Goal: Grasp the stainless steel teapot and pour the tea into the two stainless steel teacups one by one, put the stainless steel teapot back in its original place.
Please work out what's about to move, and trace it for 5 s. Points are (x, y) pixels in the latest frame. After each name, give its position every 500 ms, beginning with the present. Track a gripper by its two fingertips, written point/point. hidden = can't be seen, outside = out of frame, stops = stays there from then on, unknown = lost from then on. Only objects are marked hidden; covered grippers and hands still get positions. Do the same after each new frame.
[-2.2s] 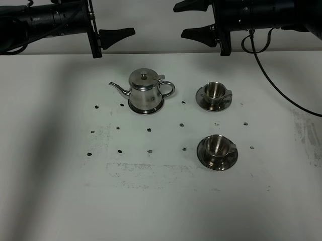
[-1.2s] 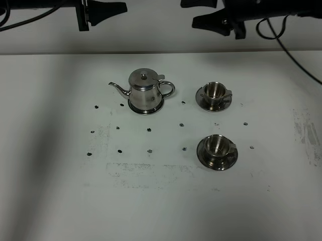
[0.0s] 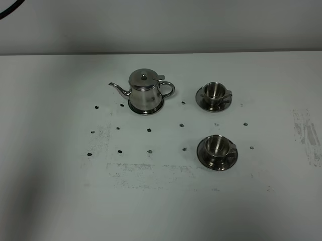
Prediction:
left gripper: outside outside outside outside outside outside outside (153, 45)/(135, 35) (191, 67)/(176, 57) (211, 80)/(196, 71) (197, 81)/(181, 73)

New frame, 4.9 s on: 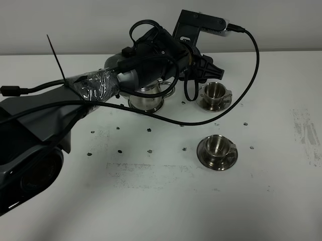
left gripper: (200, 80)/(184, 71) (190, 83)/(173, 76) (184, 85)/(167, 79) (182, 90)/(164, 85) (179, 96)/(161, 91) (176, 101)/(157, 95) (174, 104)/(154, 97) (174, 104)/(154, 96) (174, 103)/(154, 94) (168, 107)/(150, 96) (162, 110)/(145, 99)

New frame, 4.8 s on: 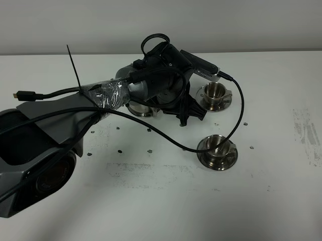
left gripper: (165, 109)/(147, 98) (159, 113)/(142, 101) (155, 113)/(138, 103) (164, 106)/(145, 98) (167, 99)/(147, 92) (146, 111)/(122, 107) (143, 119)/(119, 118) (140, 104)/(116, 102) (143, 102)/(120, 99) (138, 106)/(115, 104) (143, 107)/(121, 108)

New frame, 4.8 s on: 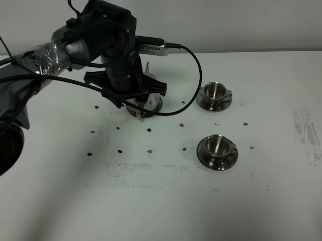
left gripper: (141, 108)/(120, 108) (146, 106)/(125, 107) (147, 103)/(125, 104) (149, 107)/(128, 108) (153, 105)/(132, 107) (152, 105)/(131, 107) (150, 105)/(130, 107) (149, 104)/(130, 106) (148, 104)/(130, 106) (146, 104)/(133, 105) (143, 104)/(137, 104)

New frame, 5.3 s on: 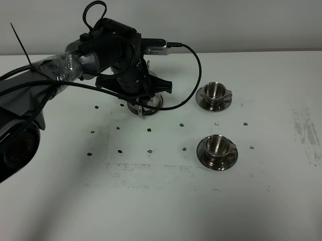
stainless steel teapot: (144, 91) (145, 91) (145, 90) (146, 86) (149, 84) (158, 91) (161, 86) (159, 76) (158, 72) (163, 63) (173, 61)
left gripper: (142, 104)/(138, 104) (141, 104)/(137, 104) (140, 105)/(136, 105) (140, 101)/(135, 100) (139, 98)/(135, 97) (142, 101)/(139, 98) (142, 92)/(140, 89) (140, 78)/(139, 75) (140, 69)/(140, 66) (145, 61)/(145, 57) (155, 59)/(155, 56)

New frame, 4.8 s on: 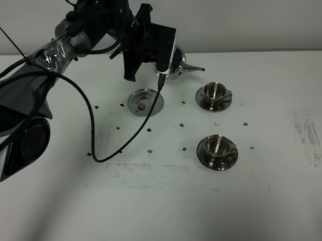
stainless steel teapot: (169, 62) (181, 60) (189, 61) (189, 61) (189, 62) (188, 63) stops
left gripper: (150, 60)/(150, 56) (162, 58)/(163, 55) (170, 58)/(171, 54) (171, 57)/(172, 53) (171, 55)/(173, 52) (170, 56)/(172, 52) stops

